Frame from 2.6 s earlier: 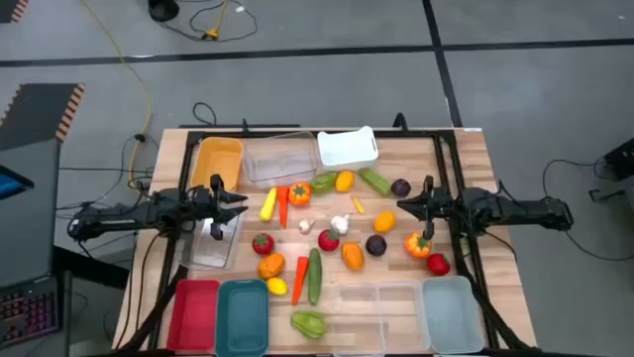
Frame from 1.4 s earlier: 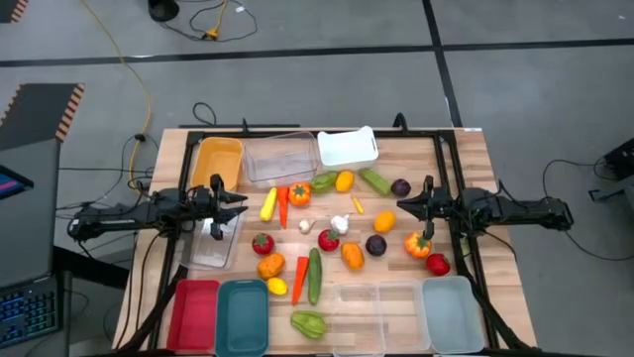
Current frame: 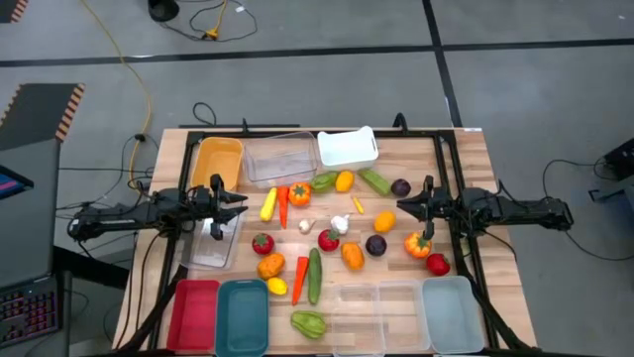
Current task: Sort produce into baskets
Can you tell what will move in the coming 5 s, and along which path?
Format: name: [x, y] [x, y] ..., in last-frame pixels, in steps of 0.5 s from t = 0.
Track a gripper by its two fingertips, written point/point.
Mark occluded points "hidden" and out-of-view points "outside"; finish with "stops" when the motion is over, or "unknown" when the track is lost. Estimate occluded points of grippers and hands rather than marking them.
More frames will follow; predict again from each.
orange-yellow bell pepper: [417, 245] [417, 245] [417, 245] [417, 245] [417, 245] [417, 245] [418, 245] [420, 246] [421, 249] [424, 255] [436, 275]
robot's right gripper: [396, 206]/[396, 202] [399, 216]/[401, 195] [397, 221]/[398, 198] [398, 236]/[404, 213] [412, 253]/[424, 231] [415, 253]/[427, 232] [414, 255]/[425, 232] [414, 255]/[424, 234] [414, 256]/[423, 237] [417, 255]/[428, 237] [431, 282]/[443, 265]

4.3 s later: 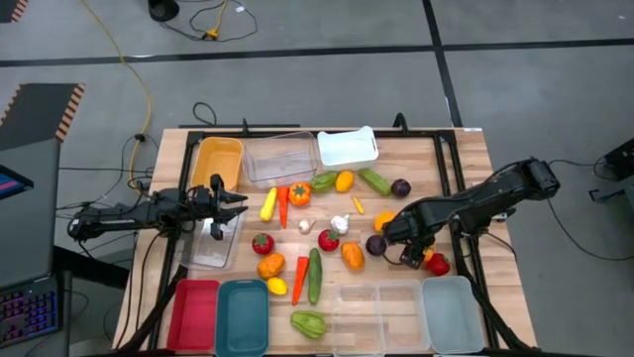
orange-yellow bell pepper: [422, 251] [428, 262] [448, 295] [454, 316] [441, 318] stops
robot's right gripper: [417, 256]/[427, 237] [422, 267]/[433, 250] [444, 304]/[458, 287] [452, 324]/[467, 302] [449, 318]/[466, 296] [439, 271]/[461, 255] [432, 261]/[456, 248] [427, 263]/[450, 252] [424, 267]/[447, 257] [423, 271]/[444, 262] [425, 273]/[442, 265]

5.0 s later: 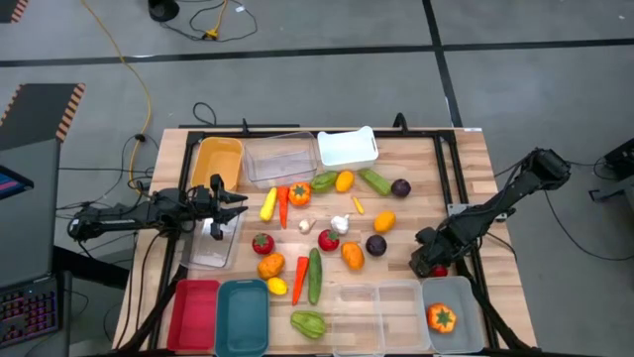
orange-yellow bell pepper: [441, 318] [441, 318] [441, 318] [442, 319] [443, 322] [445, 325] stops
red tomato: [437, 267] [440, 263] [442, 261] hidden hidden hidden [449, 301] stops
robot's left gripper: [248, 199]/[248, 207] [248, 199]/[248, 207] [248, 199]/[248, 207] [248, 199]/[248, 207] [248, 199]/[248, 207] [248, 199]/[248, 207] [248, 199]/[248, 207] [248, 198]/[248, 206] [247, 193]/[248, 203] [244, 180]/[251, 198] [247, 173]/[252, 195]
robot's right gripper: [425, 273]/[442, 265] [429, 268]/[445, 257] [431, 267]/[446, 254] [434, 305]/[449, 290] [438, 315]/[454, 296] [424, 299]/[442, 285] [394, 247]/[408, 232] [379, 214]/[399, 203] [375, 206]/[396, 197] stops

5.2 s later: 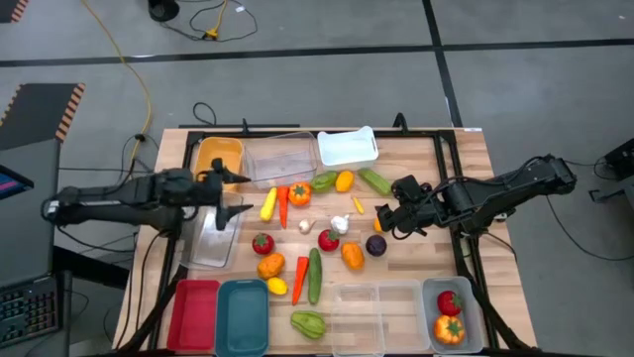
red tomato: [263, 244] [263, 244] [263, 244] [263, 244] [263, 244] [263, 244] [263, 244] [289, 228] [314, 212] [333, 205] [346, 204]
robot's left gripper: [252, 181]/[255, 204] [266, 213]/[260, 236] [268, 228]/[260, 249] [274, 229]/[266, 249] [273, 229]/[264, 249] [266, 236]/[257, 254] [265, 236]/[257, 253] [277, 223]/[269, 239] [316, 200]/[314, 219] [333, 194]/[334, 214] [347, 194]/[348, 215]
robot's right gripper: [375, 207]/[395, 196] [375, 207]/[395, 196] [375, 207]/[395, 196] [375, 207]/[395, 196] [374, 208]/[394, 196] [374, 209]/[394, 197] [374, 209]/[394, 197] [374, 208]/[394, 196] [367, 211]/[385, 199] [352, 209]/[368, 199] [348, 207]/[363, 198]

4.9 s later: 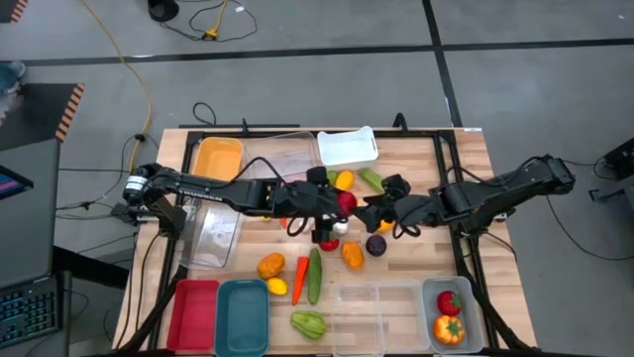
red tomato: [345, 203] [352, 205] [352, 206] [356, 210] [377, 230] [416, 263] [455, 297] [455, 299] [455, 299] [451, 297] [449, 294]
robot's left gripper: [345, 194]/[347, 214] [350, 196]/[352, 217] [352, 197]/[353, 218] [352, 195]/[354, 219] [332, 194]/[332, 218] [326, 201]/[326, 225] [327, 208]/[328, 232] [327, 208]/[328, 232] [327, 208]/[328, 232] [327, 208]/[328, 232] [321, 224]/[320, 249]
robot's right gripper: [348, 207]/[363, 198] [345, 204]/[360, 197] [340, 205]/[354, 198] [342, 207]/[355, 200] [368, 234]/[380, 224] [409, 288]/[419, 273] [441, 310]/[451, 292] [444, 312]/[453, 293] [447, 314]/[458, 295] [444, 311]/[456, 292] [436, 307]/[446, 287]

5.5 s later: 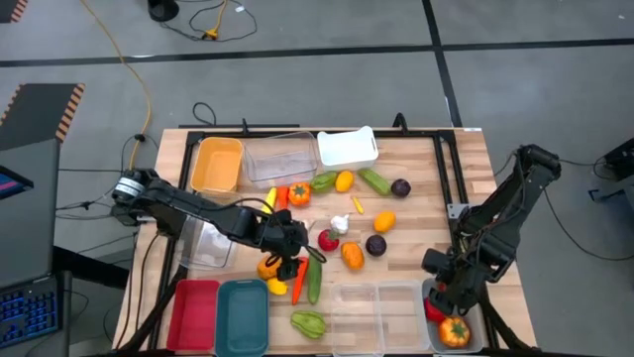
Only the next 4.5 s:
robot's left gripper: [300, 238]/[303, 260] [299, 243]/[303, 264] [301, 252]/[304, 273] [301, 254]/[305, 274] [303, 255]/[305, 276] [293, 246]/[302, 265] [287, 248]/[298, 264] [287, 253]/[298, 270] [288, 252]/[297, 270] [300, 253]/[295, 274]

